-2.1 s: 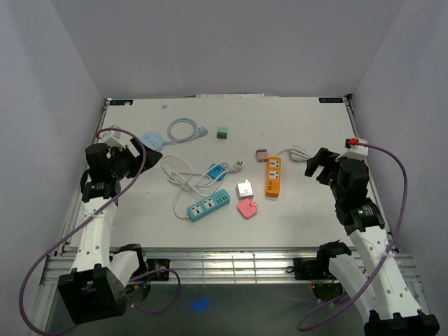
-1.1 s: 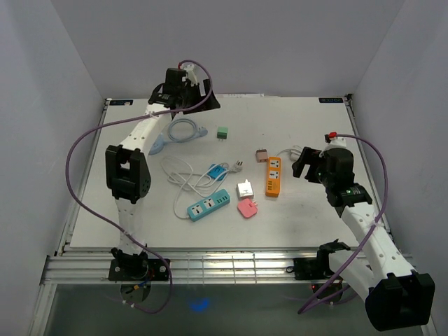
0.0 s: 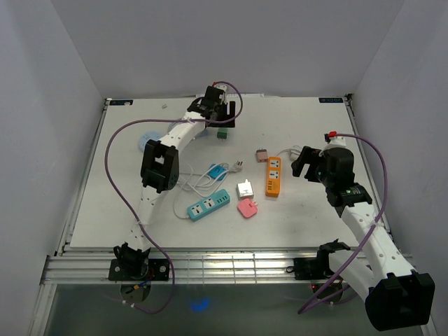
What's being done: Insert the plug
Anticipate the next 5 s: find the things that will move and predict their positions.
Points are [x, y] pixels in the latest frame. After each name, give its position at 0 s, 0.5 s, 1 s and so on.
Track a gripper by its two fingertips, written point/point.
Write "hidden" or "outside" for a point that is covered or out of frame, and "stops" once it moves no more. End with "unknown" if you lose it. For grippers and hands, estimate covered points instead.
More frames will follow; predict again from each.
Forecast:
green plug adapter: [222, 133] [222, 133] [222, 133] hidden hidden hidden [229, 165] hidden hidden hidden [234, 155]
robot's left gripper: [217, 125]/[234, 125] [216, 130]/[232, 131] [218, 130]/[228, 131] [217, 137]/[226, 138] [218, 140]/[227, 145] [231, 157]/[235, 168] [233, 161]/[237, 173] [234, 161]/[237, 173] [234, 161]/[237, 173] [230, 156]/[237, 176] [206, 139]/[224, 157]
robot's right gripper: [293, 164]/[314, 167] [293, 164]/[314, 167] [293, 164]/[314, 167] [289, 163]/[310, 166] [271, 152]/[288, 154] [247, 153]/[260, 153] [233, 160]/[245, 160] [227, 164]/[238, 164] [223, 167]/[231, 167] [224, 167]/[229, 167] [230, 149]/[235, 149]

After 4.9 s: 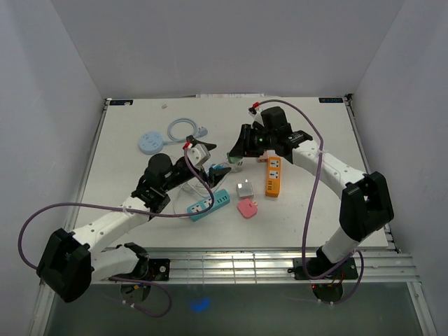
green plug adapter: [234, 157] [232, 144] [231, 146] [233, 149] [234, 150] [232, 151] [222, 151] [211, 152] [203, 155] stops
round light-blue power socket: [151, 143] [151, 143] [151, 143] [153, 144] [163, 150] [184, 163] [190, 164] [194, 165] stops
robot's left gripper: [216, 146]/[230, 167] [151, 115]/[168, 108] [134, 122]/[149, 110] [139, 133]/[153, 122] [154, 141]/[166, 133] [183, 153]/[196, 147] [172, 152]/[189, 143] [165, 171]/[181, 161] [156, 172]/[172, 158] stops
robot's right gripper: [230, 155]/[235, 155] [229, 140]/[234, 140] [228, 143]/[233, 142] [229, 147]/[235, 146] [230, 147]/[235, 147] [229, 148]/[235, 148] [220, 156]/[226, 155] [208, 148]/[213, 147] [199, 154]/[204, 152] stops

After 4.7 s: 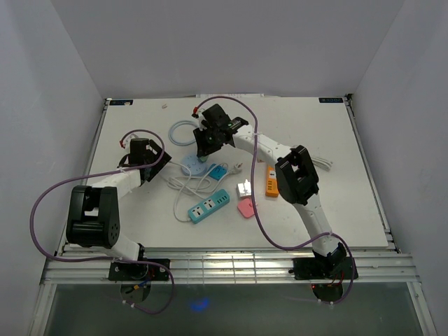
green plug adapter: [202, 158] [202, 157] [205, 156] [211, 155] stops
round light-blue power socket: [194, 165] [194, 165] [198, 164] [205, 163] stops
robot's left gripper: [156, 171]/[169, 157] [157, 172]/[170, 159] [163, 168]/[175, 157] [167, 167]/[179, 157] [168, 166]/[181, 156] [172, 166]/[184, 157] [171, 166]/[185, 155] [168, 164]/[184, 153] [170, 158]/[187, 148] [180, 172]/[198, 164] [178, 178]/[196, 170]
robot's right gripper: [199, 156]/[204, 154] [197, 156]/[202, 154] [203, 155]/[208, 152] [208, 155]/[213, 152] [207, 156]/[212, 152] [207, 157]/[211, 154] [208, 156]/[214, 152] [209, 155]/[223, 145] [224, 162]/[240, 150] [238, 183]/[258, 174] [241, 192]/[260, 186]

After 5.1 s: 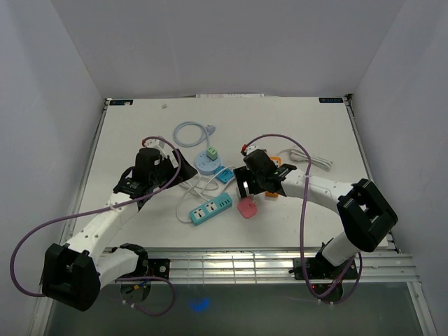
pink square plug: [247, 208] [247, 208] [247, 208] [247, 208] [243, 207] [232, 194] [220, 181] [218, 178] [219, 179] [219, 180] [209, 174]
robot's left gripper: [178, 179]/[196, 171] [178, 180]/[196, 173] [178, 181]/[196, 174] [178, 181]/[196, 174] [185, 183]/[201, 175] [203, 181]/[217, 168] [215, 176]/[226, 164] [217, 174]/[225, 166] [220, 174]/[224, 170] [221, 174]/[224, 171] [214, 173]/[217, 171]
robot's right gripper: [240, 192]/[259, 185] [240, 209]/[257, 200] [241, 215]/[257, 206] [242, 216]/[256, 209] [241, 214]/[254, 207] [227, 194]/[240, 187] [216, 185]/[229, 178] [215, 185]/[228, 179] [214, 185]/[228, 179] [212, 185]/[229, 177] [215, 185]/[234, 176]

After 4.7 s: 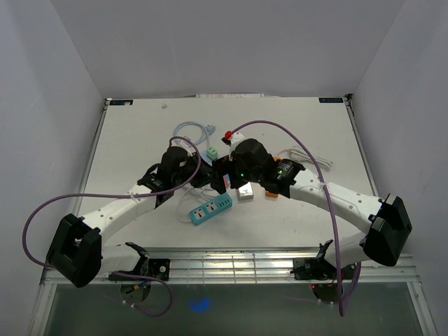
pink square plug: [218, 180] [200, 169] [186, 160] [183, 157] [181, 154] [180, 152] [189, 150] [195, 149] [200, 151] [204, 154] [204, 155]
robot's left gripper: [219, 176]/[222, 174] [203, 168]/[206, 166] [186, 159]/[189, 157] [178, 156]/[181, 153] [178, 154]/[181, 152] [181, 150]/[184, 148] [193, 146]/[196, 145] [196, 148]/[199, 146] [202, 151]/[205, 150] stops
robot's right gripper: [211, 185]/[230, 176] [220, 183]/[239, 174] [227, 166]/[245, 160] [211, 155]/[223, 147] [208, 154]/[217, 148] [216, 150]/[221, 148] [217, 152]/[224, 151] [214, 146]/[230, 144] [230, 145]/[244, 144] stops

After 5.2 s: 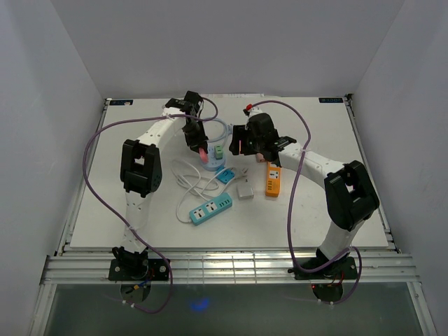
robot's left gripper: [203, 153]/[206, 152] [203, 152]/[207, 151] [202, 153]/[206, 152] [202, 155]/[206, 154] [202, 155]/[206, 154] [202, 155]/[206, 155] [198, 155]/[211, 153] [198, 152]/[210, 150] [201, 149]/[206, 148] [201, 149]/[206, 148] [198, 147]/[212, 145]

